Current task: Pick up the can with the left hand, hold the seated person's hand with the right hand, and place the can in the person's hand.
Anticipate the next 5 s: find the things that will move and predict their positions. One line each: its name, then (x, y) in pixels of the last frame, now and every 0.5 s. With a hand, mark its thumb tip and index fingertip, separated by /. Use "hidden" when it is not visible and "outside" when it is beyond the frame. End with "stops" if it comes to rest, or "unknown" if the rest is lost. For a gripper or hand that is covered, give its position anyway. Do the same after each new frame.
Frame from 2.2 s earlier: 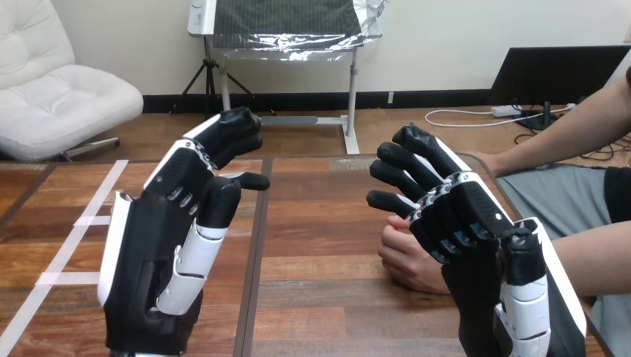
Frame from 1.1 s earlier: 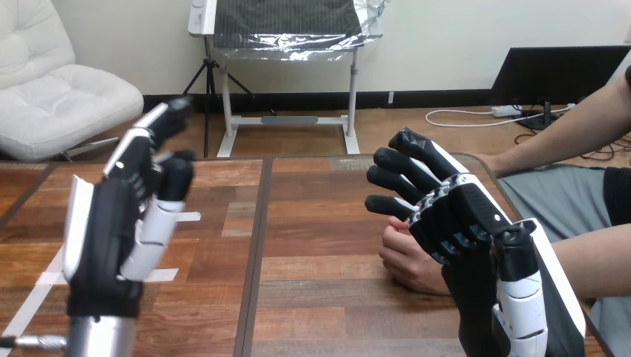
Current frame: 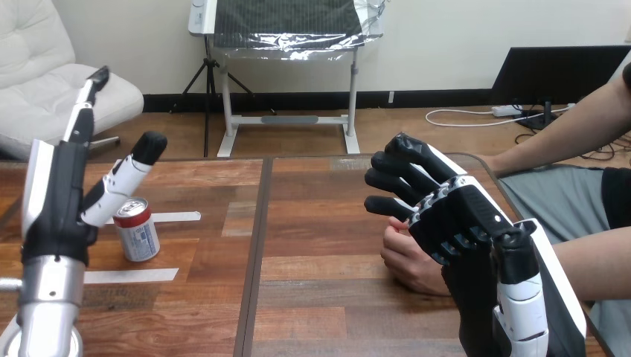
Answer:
left robot hand: (159, 135)/(106, 68) (158, 138)/(91, 78) (158, 151)/(85, 91) (160, 167)/(88, 107) (156, 177)/(88, 126) (157, 188)/(91, 143) (158, 203)/(95, 160) (161, 218)/(104, 177) (165, 231)/(113, 192) (172, 241)/(123, 198) (171, 247)/(131, 199)
right robot hand: (513, 233)/(392, 141) (510, 235)/(389, 143) (514, 235)/(391, 144) (523, 234)/(396, 144) (525, 236)/(396, 146) (526, 237)/(393, 148) (531, 237)/(393, 149) (533, 241)/(393, 152) (534, 244)/(392, 155) stops

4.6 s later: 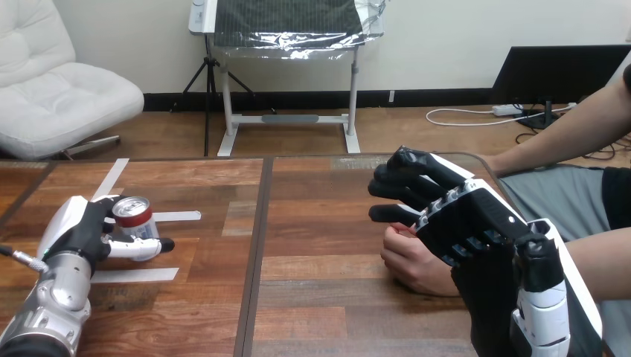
red and white drink can: (137, 230) (141, 231) (144, 234) (146, 236) (147, 238) (147, 240) (149, 240) (158, 233) (173, 225) (190, 228) (200, 247)
left robot hand: (174, 244)/(125, 199) (171, 248)/(132, 199) (172, 243)/(140, 202) (173, 240)/(144, 205) (173, 239)/(144, 208) (173, 239)/(144, 210) (175, 239)/(147, 210) (183, 234)/(156, 204) (199, 227)/(174, 196) (215, 231)/(193, 197) (224, 250)/(203, 215)
right robot hand: (537, 243)/(393, 155) (537, 244)/(393, 155) (538, 244)/(392, 157) (539, 243)/(392, 157) (541, 242)/(395, 154) (540, 240)/(396, 151) (512, 236)/(399, 147) (475, 229)/(408, 143) (457, 226)/(415, 145) (443, 238)/(420, 156) (437, 264)/(427, 177)

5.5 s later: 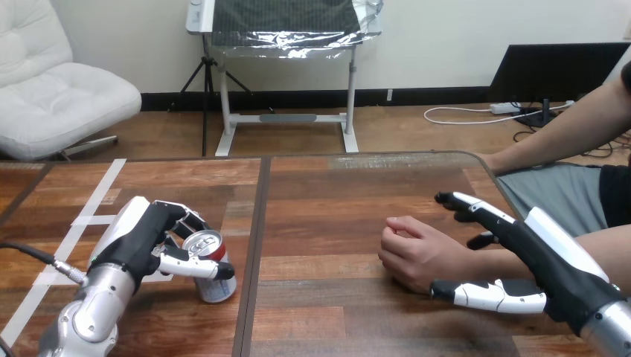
red and white drink can: (210, 266) (221, 255) (231, 235) (235, 197) (235, 164) (237, 152) stops
left robot hand: (234, 270)/(212, 232) (245, 262)/(225, 220) (255, 246)/(237, 201) (260, 211)/(241, 163) (262, 180)/(241, 126) (264, 169)/(243, 113) stops
right robot hand: (431, 290)/(435, 197) (444, 290)/(447, 198) (456, 285)/(458, 196) (462, 273)/(464, 187) (461, 265)/(462, 176) (458, 263)/(456, 175) (459, 274)/(453, 189) (460, 285)/(450, 203) (461, 295)/(448, 216) (465, 299)/(452, 222) (474, 305)/(460, 227)

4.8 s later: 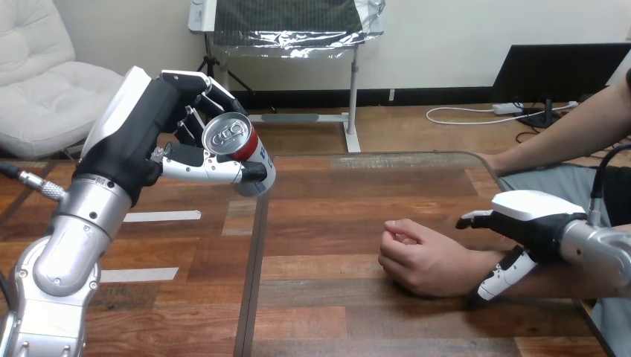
red and white drink can: (240, 155) (238, 152) (236, 150) (235, 148) (233, 147) (232, 146) (231, 145) (232, 145) (237, 148) (247, 154) (260, 163)
left robot hand: (267, 172)/(246, 116) (265, 169)/(244, 112) (263, 167)/(242, 111) (262, 166)/(241, 110) (260, 164)/(239, 108) (259, 163)/(238, 107) (258, 162)/(236, 105) (259, 162)/(238, 106) (264, 165)/(245, 109) (273, 170)/(255, 116) (284, 178)/(266, 125)
right robot hand: (470, 302)/(456, 226) (480, 310)/(465, 230) (489, 317)/(468, 236) (498, 324)/(471, 242) (505, 330)/(473, 248) (502, 331)/(474, 250) (500, 332)/(474, 252) (494, 329)/(473, 250) (483, 316)/(468, 240) (473, 303)/(463, 228) (464, 289)/(457, 215)
person's left hand: (385, 223)/(393, 240) (388, 223)/(395, 241) (386, 225)/(394, 242) (384, 226)/(392, 243) (381, 229)/(390, 245) (379, 232)/(388, 250) (378, 236)/(386, 255) (377, 232)/(376, 252) (377, 219)/(355, 240) (378, 202)/(334, 236) (380, 181)/(313, 237)

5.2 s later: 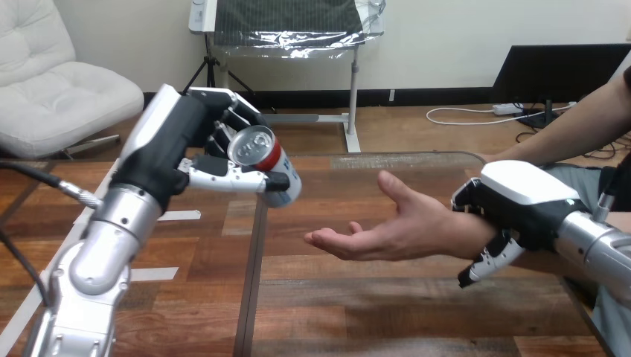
red and white drink can: (265, 167) (280, 170) (298, 177) (322, 194) (336, 199) (347, 201) (352, 197) (357, 192) (360, 189) (362, 186) (366, 183)
left robot hand: (289, 181)/(271, 129) (302, 183)/(285, 132) (319, 189)/(302, 141) (343, 203)/(328, 162) (357, 206)/(343, 164) (370, 207)/(355, 165) (375, 203)/(359, 160) (380, 199)/(363, 156) (383, 194)/(366, 152) (385, 188)/(368, 148) (385, 163)/(361, 123)
right robot hand: (460, 283)/(455, 209) (456, 277)/(451, 204) (454, 273)/(449, 200) (446, 268)/(442, 196) (443, 266)/(441, 196) (442, 264)/(440, 195) (444, 264)/(443, 195) (446, 264)/(446, 194) (445, 264)/(446, 195) (443, 264)/(445, 195) (425, 250)/(432, 181)
person's left hand: (381, 173)/(305, 238) (379, 164)/(301, 241) (380, 157)/(300, 236) (371, 151)/(296, 234) (363, 151)/(311, 221) (357, 151)/(323, 210) (362, 148)/(327, 206) (367, 146)/(331, 201) (372, 143)/(334, 198) (377, 140)/(335, 195) (381, 137)/(336, 187)

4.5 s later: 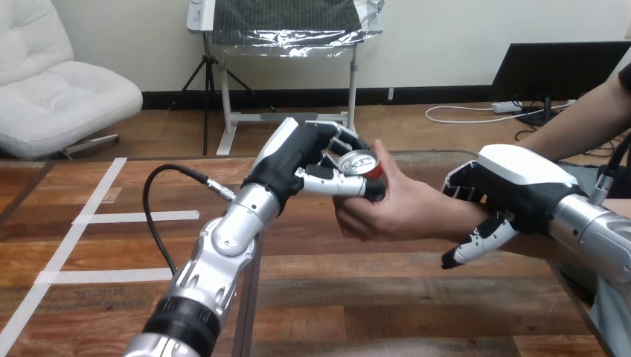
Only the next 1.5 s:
left robot hand: (385, 188)/(368, 148) (385, 163)/(361, 123) (376, 163)/(354, 132) (347, 174)/(334, 154)
right robot hand: (443, 264)/(445, 195) (425, 250)/(432, 181) (415, 223)/(421, 168) (417, 202)/(420, 149)
person's left hand: (377, 140)/(335, 195) (381, 137)/(336, 187) (379, 134)/(334, 185) (374, 134)/(329, 172)

